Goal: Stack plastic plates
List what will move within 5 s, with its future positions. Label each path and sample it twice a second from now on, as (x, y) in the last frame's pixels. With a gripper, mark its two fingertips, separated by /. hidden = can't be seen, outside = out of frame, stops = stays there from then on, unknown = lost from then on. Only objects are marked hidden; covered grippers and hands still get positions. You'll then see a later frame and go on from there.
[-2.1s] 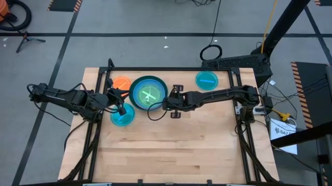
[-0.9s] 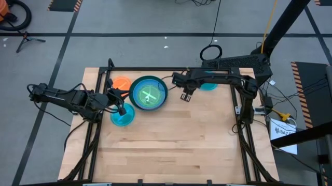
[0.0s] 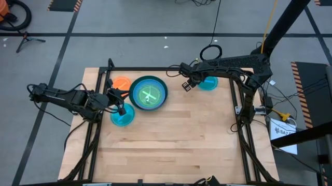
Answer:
translucent blue plastic plate: (206, 81) (206, 81) (206, 81) (206, 79) (194, 81) (164, 91) (154, 94) (152, 95) (151, 95) stops
robot's right gripper: (193, 84)/(195, 82) (194, 83)/(197, 82) (196, 85)/(198, 84) (197, 85)/(197, 85) (191, 85)/(192, 85) (166, 101)/(166, 101) (159, 109)/(159, 109) (158, 107)/(158, 106) (158, 102)/(159, 99) (159, 98)/(159, 93) (156, 109)/(156, 105)

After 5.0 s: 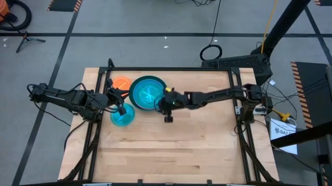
translucent blue plastic plate: (122, 115) (122, 115) (122, 115) (123, 115) (125, 117) (128, 124) (128, 125) (128, 125) (128, 125) (128, 125) (128, 130)
robot's left gripper: (131, 90)/(132, 92) (131, 99)/(132, 100) (129, 124)/(129, 125) (129, 119)/(130, 120) (132, 127)/(133, 128) (139, 140)/(139, 141) (128, 121)/(128, 122) (126, 113)/(127, 114) (127, 109)/(129, 114) (127, 110)/(128, 115) (131, 115)/(132, 120)
robot's right gripper: (156, 109)/(156, 105) (174, 112)/(174, 108) (182, 105)/(182, 100) (185, 106)/(185, 101) stops

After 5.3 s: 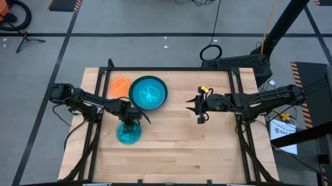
translucent blue plastic plate: (129, 132) (129, 132) (129, 133) (129, 133) (130, 134) (136, 136) (136, 137) (137, 136) (139, 130) (142, 115) (145, 101)
robot's left gripper: (131, 118)/(131, 124) (132, 119)/(132, 123) (134, 119)/(134, 122) (134, 119)/(134, 122) (134, 121)/(135, 124) (135, 122)/(135, 125) (135, 125)/(135, 125) (137, 124)/(137, 124) (139, 117)/(139, 117) (141, 87)/(141, 87) (138, 77)/(138, 77)

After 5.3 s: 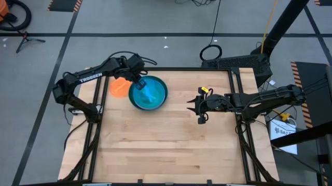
robot's left gripper: (138, 77)/(139, 78) (136, 79)/(137, 81) (125, 83)/(126, 85) (125, 86)/(126, 88) (120, 94)/(121, 97) (121, 95)/(121, 97) (121, 95)/(121, 97) (121, 94)/(121, 96) (122, 94)/(122, 95) (122, 93)/(123, 97) (123, 92)/(124, 96)

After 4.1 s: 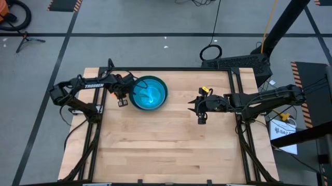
translucent orange plastic plate: (120, 87) (120, 87) (120, 87) (120, 87) (120, 86) (120, 86) (120, 86) (119, 84) (123, 78) (135, 82) (149, 88)
robot's left gripper: (123, 95)/(123, 95) (122, 93)/(124, 97) (122, 92)/(124, 97) (121, 92)/(123, 97) (121, 91)/(122, 96) (121, 93)/(121, 94) (121, 94)/(122, 94) (122, 93)/(122, 94) (124, 82)/(124, 82) (138, 87)/(138, 87) (150, 100)/(150, 100)

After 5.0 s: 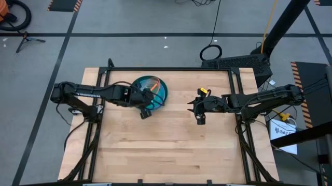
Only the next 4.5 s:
translucent orange plastic plate: (149, 88) (149, 89) (150, 90) (150, 91) (150, 93) stops
robot's left gripper: (150, 100)/(150, 100) (150, 104)/(150, 104) (151, 102)/(151, 102) (151, 102)/(151, 102) (151, 103)/(151, 104) (151, 103)/(151, 104) (151, 103)/(151, 104) (151, 104)/(152, 105) (151, 101)/(152, 105) (149, 104)/(150, 109)

